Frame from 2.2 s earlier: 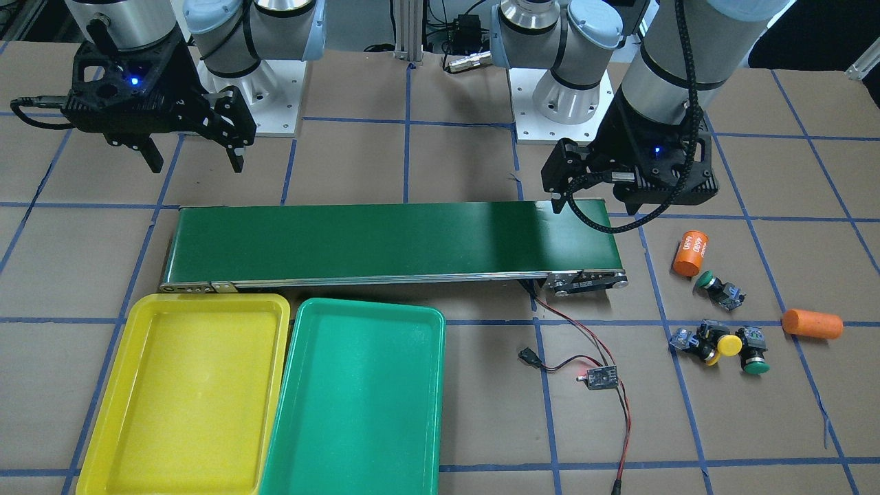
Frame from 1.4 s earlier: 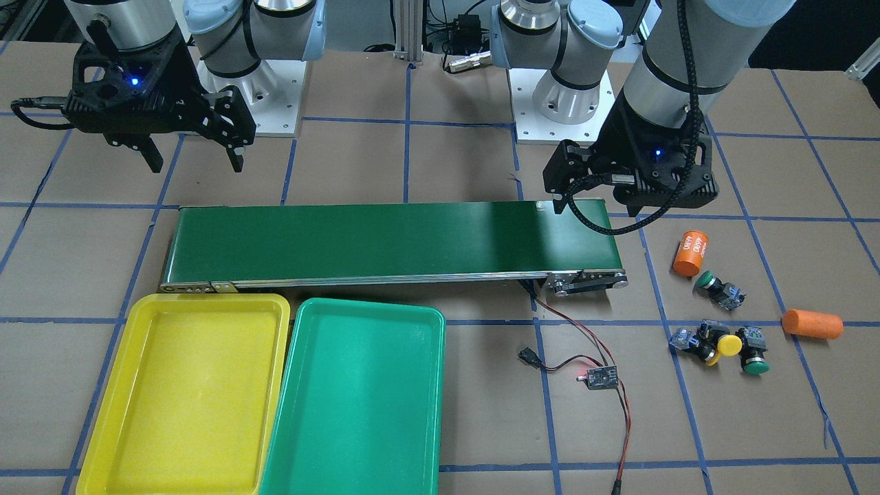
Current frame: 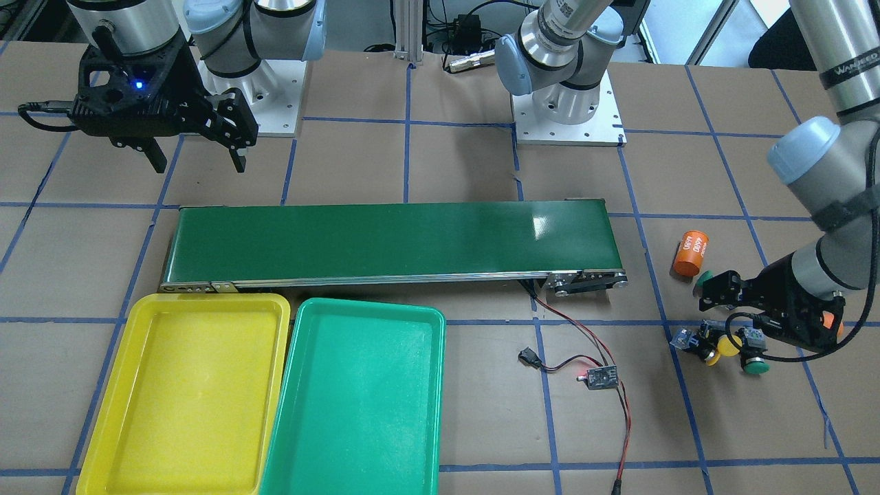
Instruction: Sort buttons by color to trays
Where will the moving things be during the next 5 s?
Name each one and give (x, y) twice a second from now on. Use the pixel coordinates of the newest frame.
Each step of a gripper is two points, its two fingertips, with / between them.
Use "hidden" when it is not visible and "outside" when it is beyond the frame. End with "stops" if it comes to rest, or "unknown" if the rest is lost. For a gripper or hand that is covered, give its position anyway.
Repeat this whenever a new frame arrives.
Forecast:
yellow push button: (720, 338) (720, 338) (723, 336) (726, 334) (728, 332) (669, 300) (618, 274) (573, 253) (528, 231) (503, 227) (491, 228)
robot's left gripper: (749, 321)/(700, 305) (743, 337)/(698, 321) (738, 348)/(694, 330) (735, 351)/(703, 338) (735, 345)/(713, 337) (688, 316)/(665, 306) (592, 274)/(573, 256) (530, 250)/(523, 230) (509, 234)/(508, 213) (511, 236)/(506, 199) (588, 248)/(566, 203)

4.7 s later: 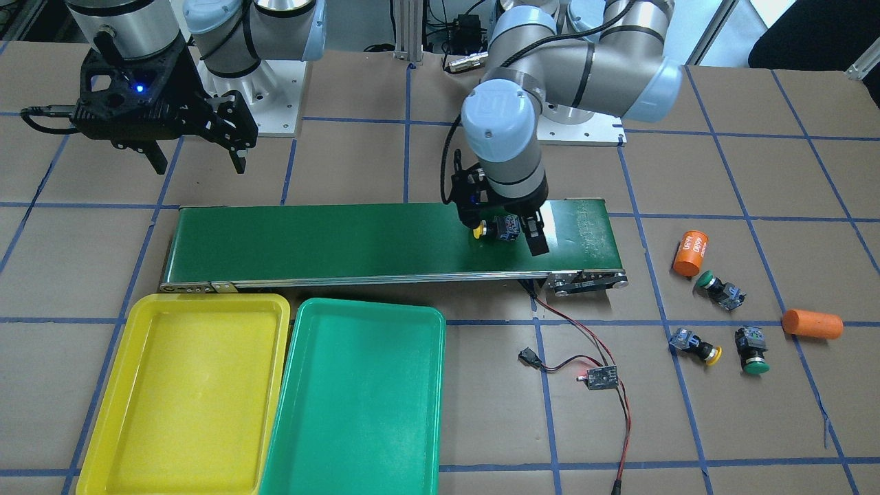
yellow push button: (496, 228) (486, 228) (477, 228) (467, 228) (456, 229) (446, 229) (435, 230) (425, 231) (414, 231) (403, 231) (393, 231)
plain orange cylinder: (813, 325) (813, 325) (813, 325) (813, 325) (813, 325) (813, 325) (798, 315) (765, 294) (713, 270) (600, 236) (536, 223)
robot's left gripper: (537, 244)/(526, 200) (632, 250)/(602, 207) (719, 270)/(689, 226) (795, 297)/(767, 253) (831, 325)/(808, 280) (818, 343)/(804, 299) (808, 345)/(799, 313) (797, 323)/(791, 298) (712, 286)/(706, 262) (599, 251)/(592, 227) (522, 234)/(517, 212)
robot's right gripper: (240, 169)/(168, 170) (240, 168)/(167, 169) (225, 156)/(150, 159) (232, 147)/(159, 150) (242, 148)/(171, 154) (242, 143)/(171, 149) (233, 135)/(158, 141) (233, 147)/(159, 156) (237, 174)/(169, 193) (234, 168)/(181, 207) (242, 171)/(207, 217)

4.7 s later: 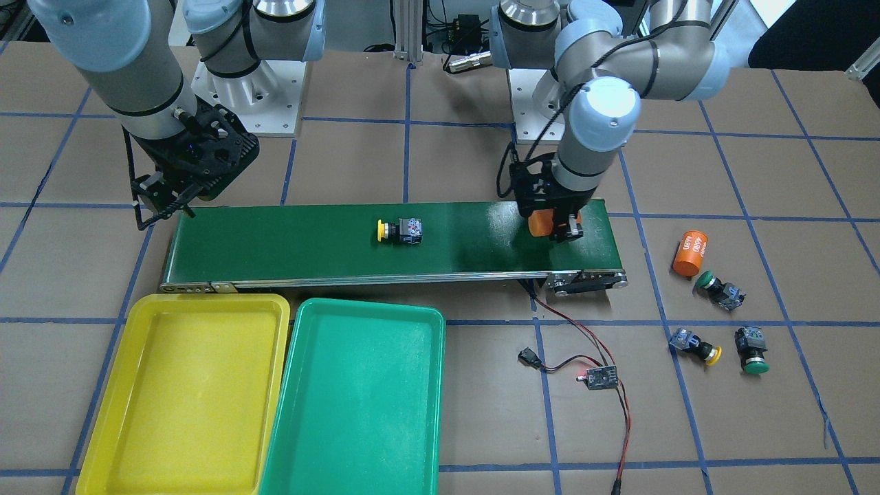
yellow push button: (399, 231) (389, 231) (379, 231) (369, 232) (358, 232) (346, 232) (336, 232) (326, 232) (315, 232) (305, 233) (294, 233)
plain orange cylinder: (551, 221) (525, 225) (505, 229) (496, 233) (484, 230) (476, 231) (465, 231) (455, 231) (445, 231) (435, 232) (425, 232)
orange cylinder with white print: (690, 252) (690, 252) (690, 252) (690, 252) (690, 252) (690, 252) (693, 249) (695, 247) (683, 244) (625, 239) (567, 235)
robot's left gripper: (558, 238)/(551, 216) (515, 234)/(511, 211) (560, 246)/(543, 205) (652, 247)/(617, 212) (722, 241)/(680, 213) (715, 251)/(675, 225) (705, 259)/(669, 236) (702, 256)/(681, 242) (699, 246)/(679, 228) (619, 244)/(607, 220) (554, 239)/(548, 215)
robot's right gripper: (236, 167)/(191, 210) (244, 175)/(217, 224) (251, 181)/(236, 230) (265, 193)/(256, 240) (275, 201)/(266, 247) (280, 205)/(269, 250) (283, 207)/(273, 249) (285, 205)/(275, 248) stops

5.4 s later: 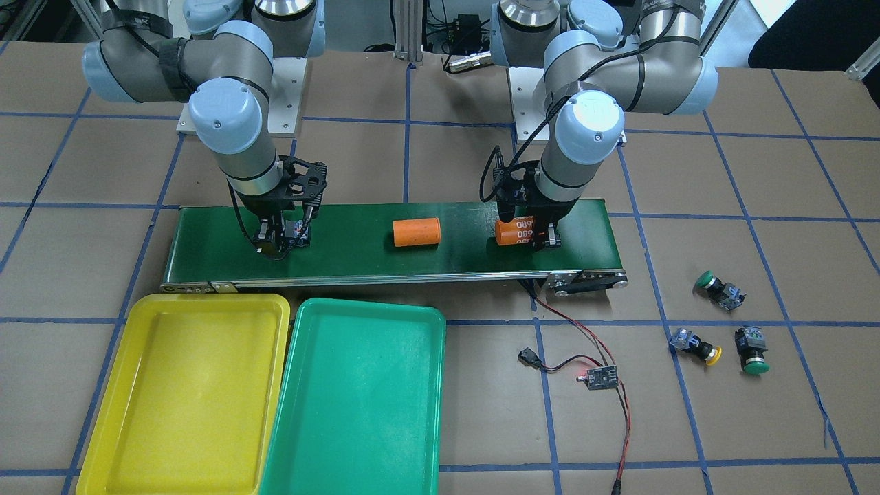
yellow push button: (286, 234) (278, 235) (271, 236) (258, 281) (239, 370) (223, 384) (207, 384) (193, 384) stops
yellow push button: (696, 345) (696, 345) (696, 345) (696, 345) (696, 345) (698, 342) (700, 339) (698, 333) (634, 290) (570, 247) (522, 218)
plain orange cylinder: (417, 232) (407, 232) (397, 232) (386, 233) (376, 234) (365, 234) (355, 234) (344, 234) (333, 234) (323, 235) (312, 235)
orange cylinder with white print: (520, 231) (511, 231) (503, 231) (494, 231) (484, 231) (474, 231) (464, 232) (454, 232) (444, 233) (434, 233) (423, 234)
robot's left gripper: (532, 244)/(528, 221) (535, 249)/(527, 211) (596, 271)/(578, 227) (634, 326)/(628, 278) (668, 357)/(671, 310) (682, 368)/(685, 324) (682, 361)/(685, 329) (683, 337)/(684, 321) (649, 290)/(648, 273) (569, 243)/(566, 226) (513, 226)/(510, 210)
robot's right gripper: (290, 208)/(281, 248) (288, 221)/(284, 241) (284, 224)/(279, 243) (261, 250)/(255, 271) (249, 356)/(242, 380) (194, 375)/(186, 401) (200, 367)/(193, 391) (202, 358)/(190, 397) (207, 323)/(196, 361) (243, 245)/(238, 280) (257, 196)/(251, 240)

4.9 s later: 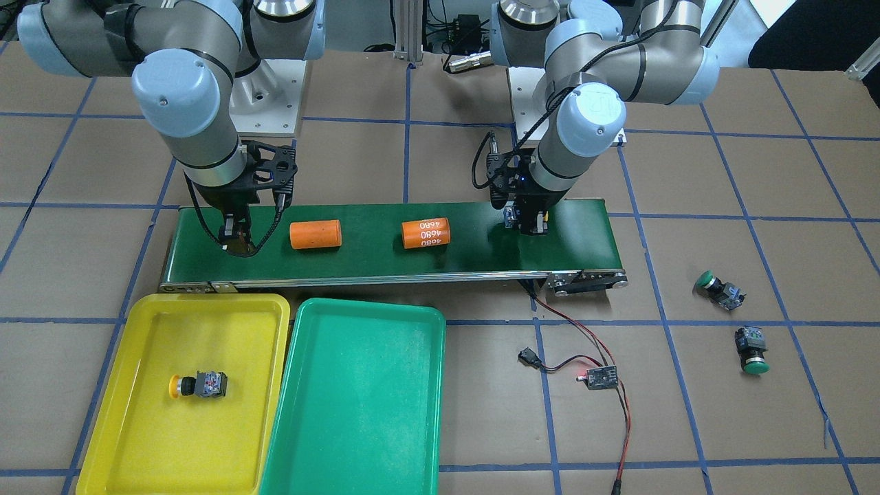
yellow push button: (525, 217) (513, 221) (502, 222) (492, 222) (481, 223) (472, 223) (462, 223) (452, 223) (442, 223) (432, 223) (421, 223)
plain orange cylinder: (315, 235) (305, 235) (295, 235) (285, 235) (274, 235) (261, 236) (249, 236) (237, 237) (225, 237) (214, 237) (204, 237)
orange cylinder with white print: (426, 234) (415, 234) (405, 234) (394, 234) (384, 234) (373, 235) (363, 235) (352, 235) (341, 235) (330, 235) (319, 235)
green push button: (720, 290) (720, 290) (720, 290) (720, 290) (720, 291) (719, 294) (718, 297) (716, 301) (715, 300) (690, 287) (628, 262)
robot's left gripper: (519, 227)/(516, 211) (521, 239)/(514, 202) (604, 260)/(586, 218) (671, 285)/(659, 241) (719, 295)/(710, 252) (725, 303)/(719, 265) (716, 311)/(712, 274) (710, 319)/(705, 281) (706, 315)/(704, 291) (691, 292)/(689, 277) (627, 251)/(623, 235)
robot's right gripper: (254, 208)/(250, 247) (261, 196)/(252, 242) (267, 212)/(259, 258) (272, 213)/(266, 258) stops

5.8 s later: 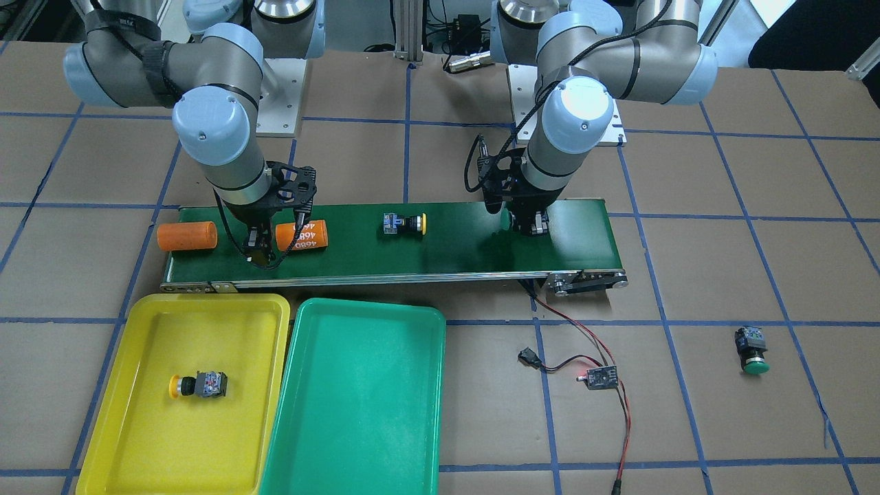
yellow push button: (404, 224) (395, 224) (386, 224) (376, 225) (366, 225) (356, 226) (346, 226) (336, 226) (327, 226) (318, 227) (312, 227)
plain orange cylinder: (187, 237) (173, 238) (160, 240) (129, 252) (94, 267) (61, 277) (34, 273) (16, 271) stops
orange cylinder with white print: (301, 235) (292, 236) (284, 236) (273, 237) (261, 237) (250, 237) (238, 237) (228, 237) (219, 237) (210, 238) (204, 238)
green push button: (525, 221) (513, 225) (502, 229) (492, 230) (483, 231) (474, 231) (464, 231) (455, 231) (446, 231) (437, 231) (430, 231)
green push button: (752, 349) (752, 349) (752, 349) (752, 349) (752, 349) (754, 350) (760, 353) (752, 346) (715, 323) (679, 299) (653, 282)
robot's left gripper: (518, 227)/(514, 211) (535, 243)/(525, 212) (640, 270)/(608, 231) (725, 304)/(679, 274) (769, 328)/(720, 306) (769, 335)/(726, 317) (753, 339)/(725, 327) (750, 335)/(744, 333) (749, 329)/(743, 326) (694, 291)/(693, 291) (613, 253)/(613, 252)

